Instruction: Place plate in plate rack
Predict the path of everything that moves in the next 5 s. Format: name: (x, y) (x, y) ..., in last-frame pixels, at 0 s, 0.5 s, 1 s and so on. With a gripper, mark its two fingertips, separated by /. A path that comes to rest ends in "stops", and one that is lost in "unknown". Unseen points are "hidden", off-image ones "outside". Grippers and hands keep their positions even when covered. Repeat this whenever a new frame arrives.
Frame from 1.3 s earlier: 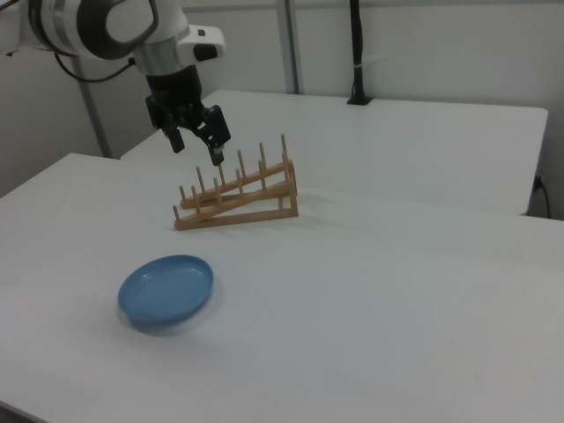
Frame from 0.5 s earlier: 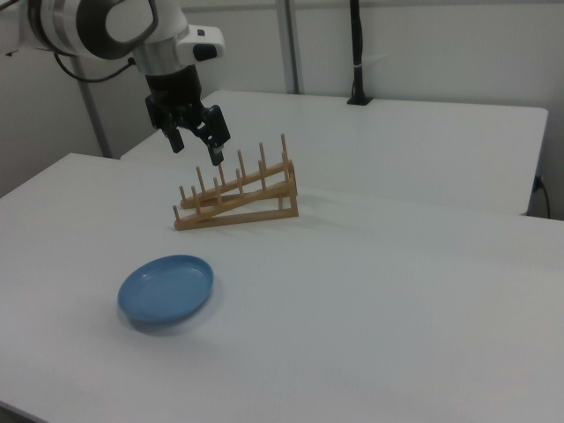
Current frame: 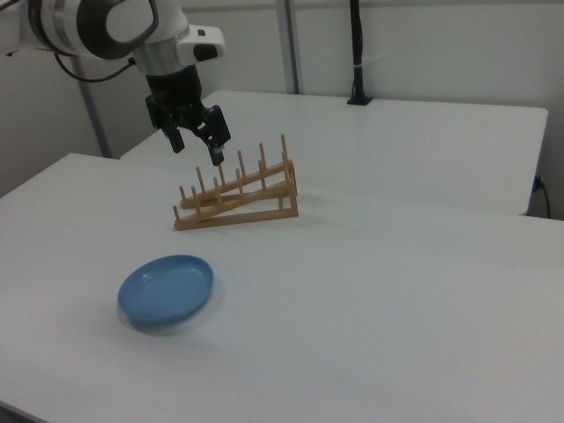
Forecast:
blue plate: (166, 289) (166, 289) (166, 289) (166, 289) (166, 289) (164, 289) (162, 289) (163, 284) (166, 276) (170, 266) (176, 236)
gripper: (219, 162)/(182, 151) (219, 162)/(183, 151) (221, 166)/(177, 161) (223, 204)/(177, 201) (238, 250)/(196, 248) (232, 273)/(194, 270) (220, 281)/(194, 277) (209, 282)/(207, 282) (211, 282)/(208, 281) (214, 265)/(212, 265) (212, 227)/(211, 226)

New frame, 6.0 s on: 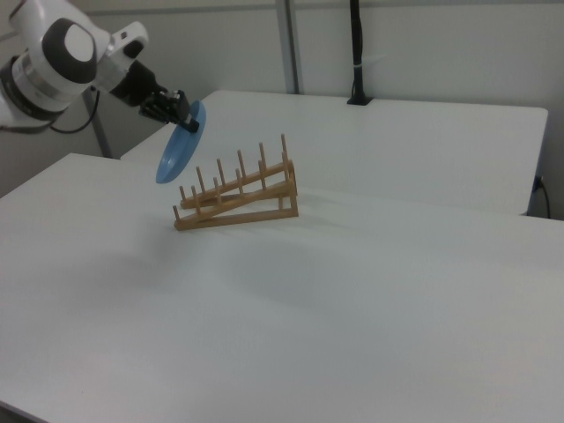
blue plate: (182, 142) (179, 142) (178, 145) (181, 150) (184, 156) (184, 159) (184, 161) (184, 164) (185, 152) (182, 150) (178, 158)
gripper: (197, 127)/(196, 128) (188, 130)/(187, 130) (180, 135)/(179, 135) (183, 145)/(183, 146) (185, 151)/(184, 151) (188, 157)/(187, 157) (188, 163)/(188, 163) (189, 161)/(189, 161) (190, 146)/(190, 147) (171, 143)/(171, 143) (173, 153)/(173, 153)

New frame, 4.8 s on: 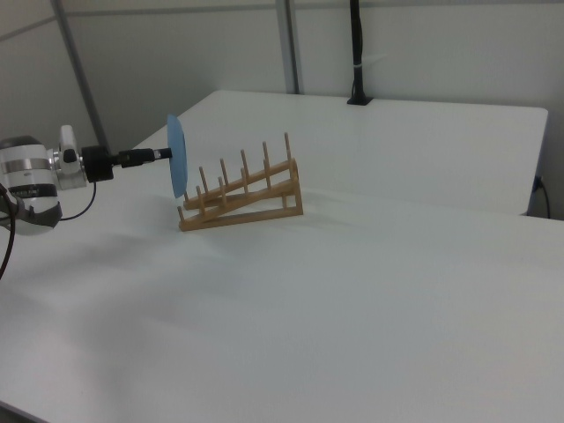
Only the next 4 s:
blue plate: (177, 156) (180, 162) (183, 166) (185, 168) (187, 173) (190, 178) stops
gripper: (171, 152)/(171, 153) (175, 157)/(174, 157) (178, 163)/(177, 163) (179, 165)/(178, 166) (177, 165)/(176, 168) (163, 135)/(160, 128) (120, 125)/(114, 111) (131, 134)/(119, 121) (195, 148)/(161, 135)

